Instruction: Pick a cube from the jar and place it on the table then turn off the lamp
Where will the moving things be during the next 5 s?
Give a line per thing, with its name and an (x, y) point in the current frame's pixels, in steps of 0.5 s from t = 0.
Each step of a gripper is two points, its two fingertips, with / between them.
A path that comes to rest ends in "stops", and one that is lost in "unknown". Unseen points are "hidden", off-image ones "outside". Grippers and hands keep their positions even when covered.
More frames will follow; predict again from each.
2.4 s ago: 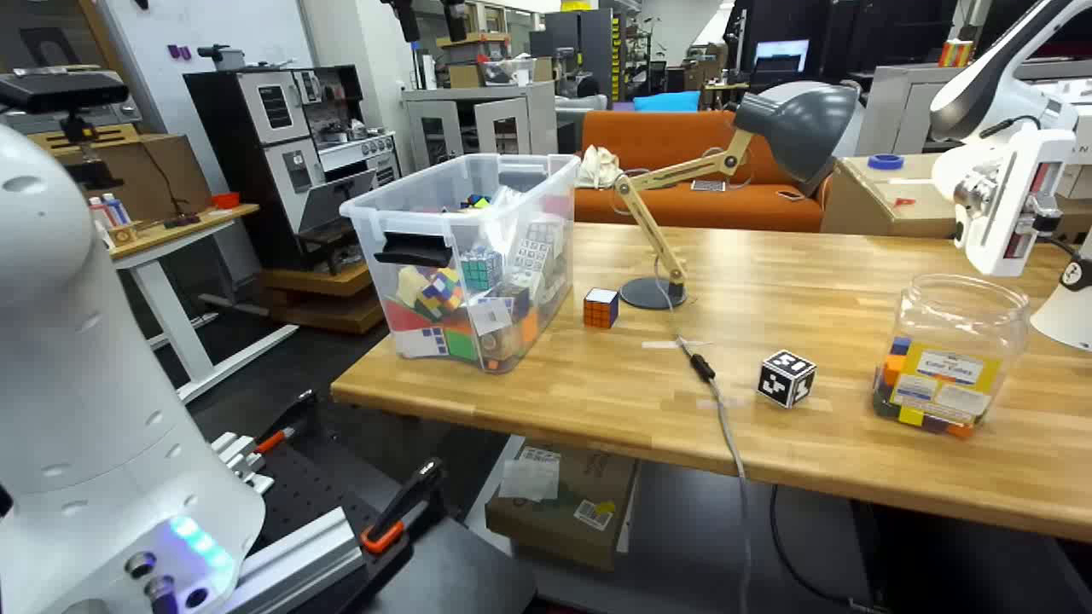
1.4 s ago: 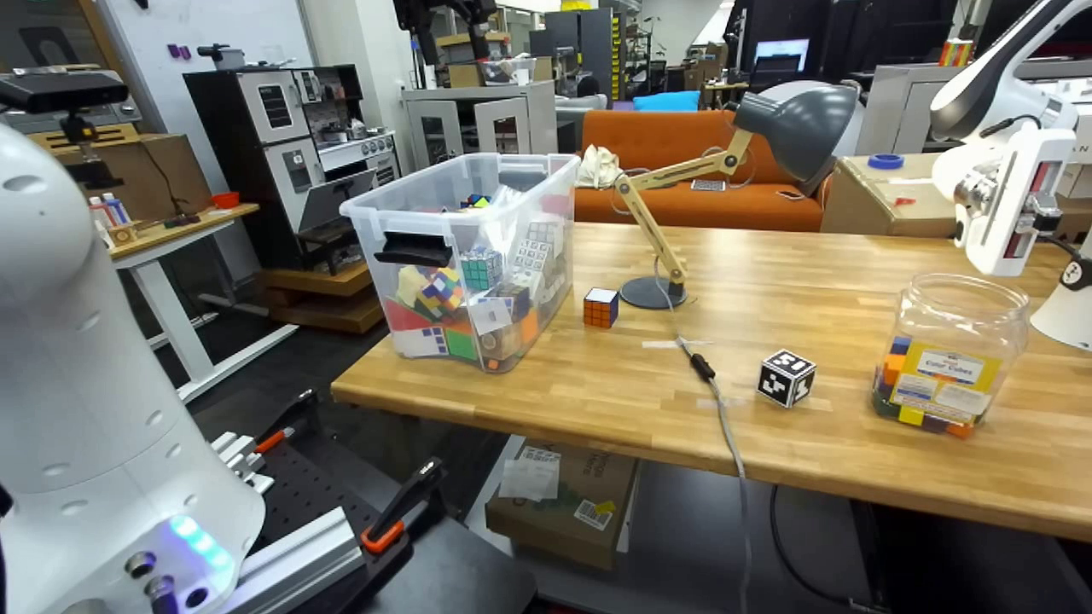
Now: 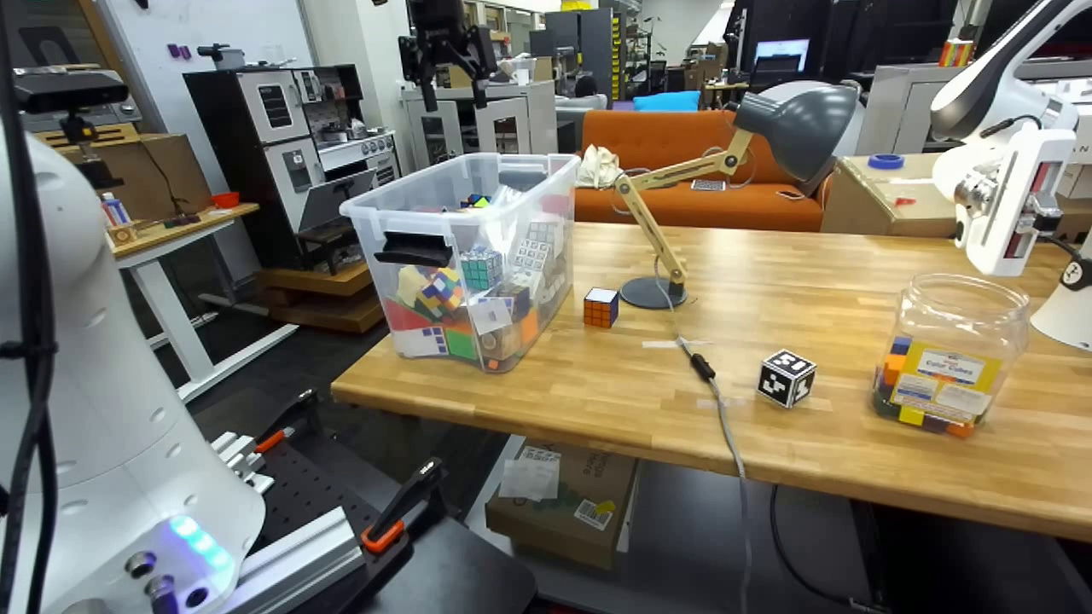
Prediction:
gripper: (482, 108)/(436, 112) (482, 175)/(440, 174) (476, 187)/(436, 182) (487, 203)/(448, 198) (489, 235)/(451, 227) (488, 238)/(450, 230) (495, 237)/(457, 231) (502, 251)/(464, 246) (511, 260)/(473, 254) (510, 274)/(472, 268) (504, 272)/(479, 268)

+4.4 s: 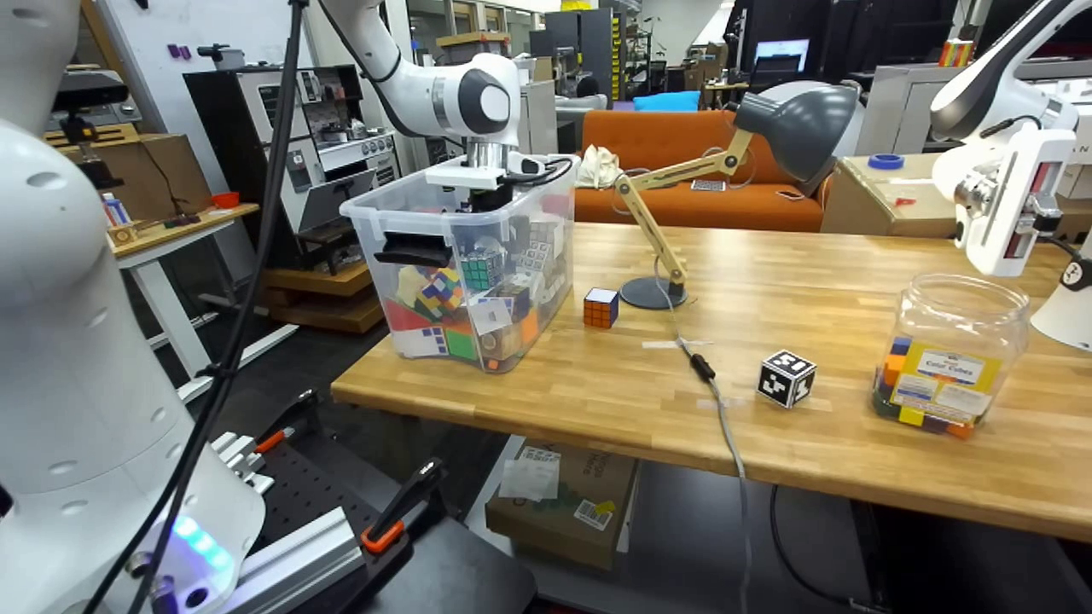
green-faced Rubik's cube: (481, 269) (483, 269) (486, 243) (489, 215) (508, 169) (548, 172) (560, 194) (569, 217) (581, 240) (610, 262) (604, 282)
gripper: (510, 273)/(471, 267) (505, 273)/(479, 269) (505, 266)/(480, 262) (510, 221)/(484, 220) (528, 165)/(502, 167) (567, 166)/(545, 165) (570, 236)/(554, 228) (571, 233)/(554, 225) (597, 243)/(580, 233) (626, 274)/(610, 260) (629, 295)/(613, 282)

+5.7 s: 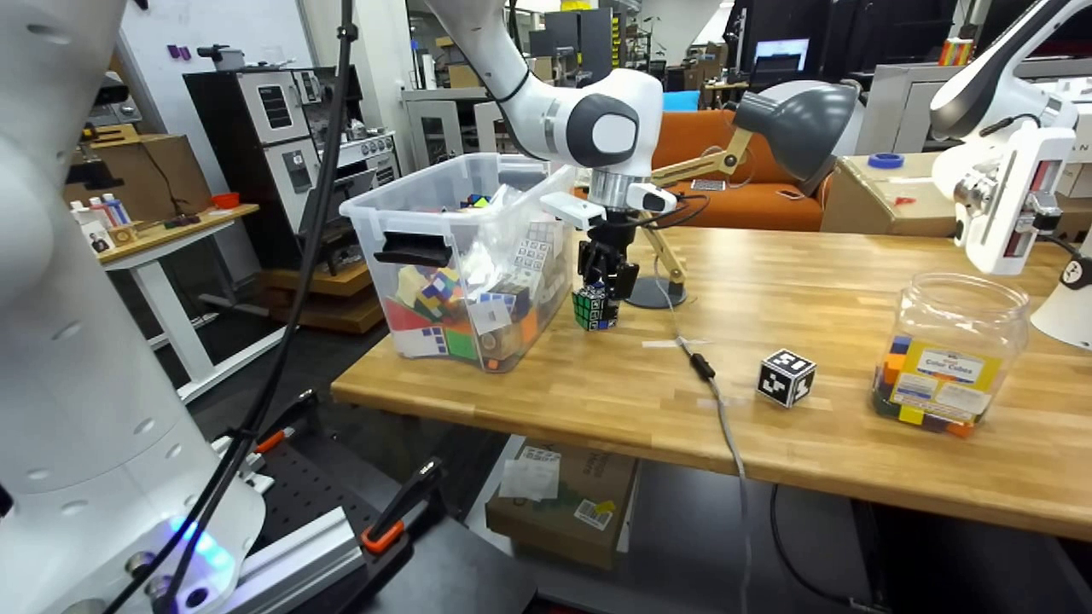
green-faced Rubik's cube: (595, 309) (597, 319) (599, 330) (601, 335) (604, 340) stops
gripper: (608, 318)/(590, 305) (607, 322)/(589, 309) (610, 337)/(592, 324) (617, 353)/(599, 340) (628, 341)/(600, 321) (645, 308)/(617, 290) (638, 283)/(614, 265) (640, 281)/(630, 270) (655, 278)/(655, 278) stops

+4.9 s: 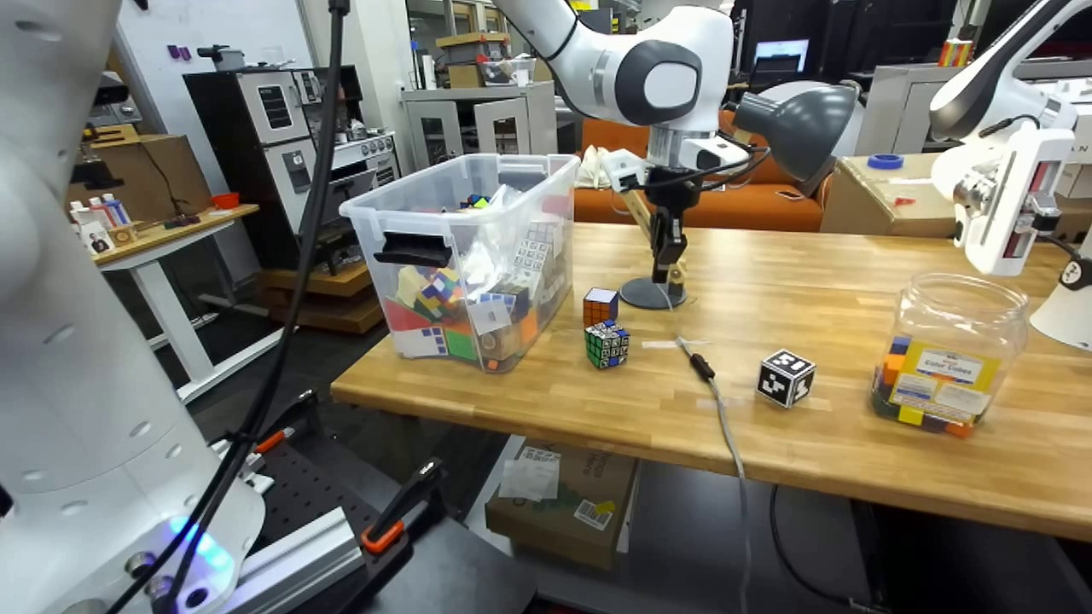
gripper: (660, 282)/(660, 282) (669, 281)/(669, 280) (695, 298)/(695, 298) (696, 299)/(696, 299) (697, 327)/(697, 326) (713, 334)/(713, 334) (717, 347)/(717, 347) (713, 352)/(713, 351) (711, 362)/(711, 362) stops

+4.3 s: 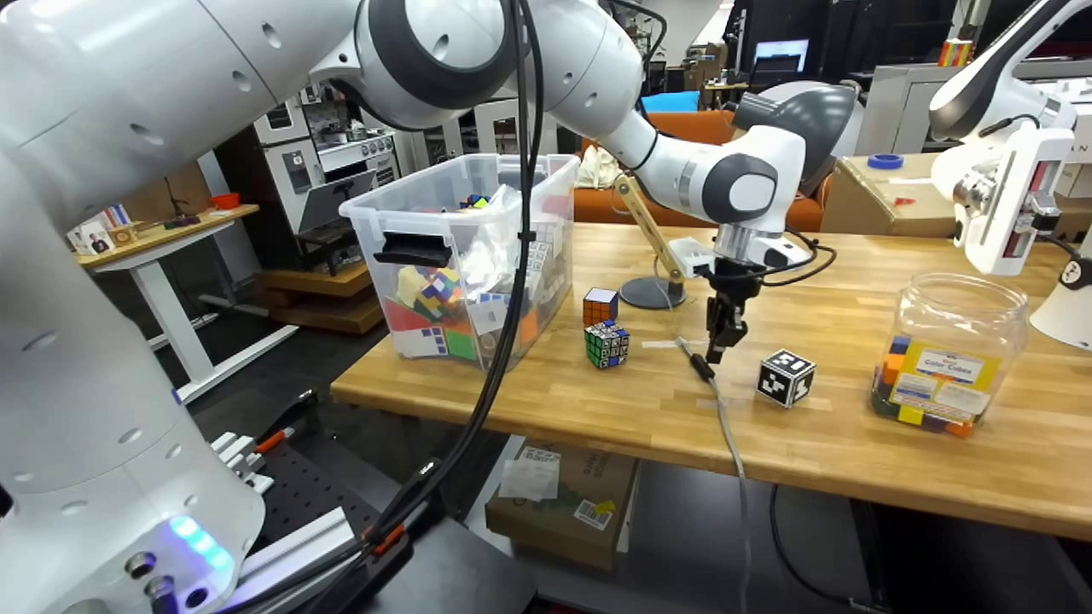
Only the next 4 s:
gripper: (713, 363)/(713, 363) (712, 367)/(712, 366) (708, 365)/(708, 365) (708, 367)/(708, 367) (709, 366)/(709, 366) (734, 323)/(733, 322) (716, 294)/(716, 294) (687, 280)/(687, 279) (640, 275)/(640, 274)

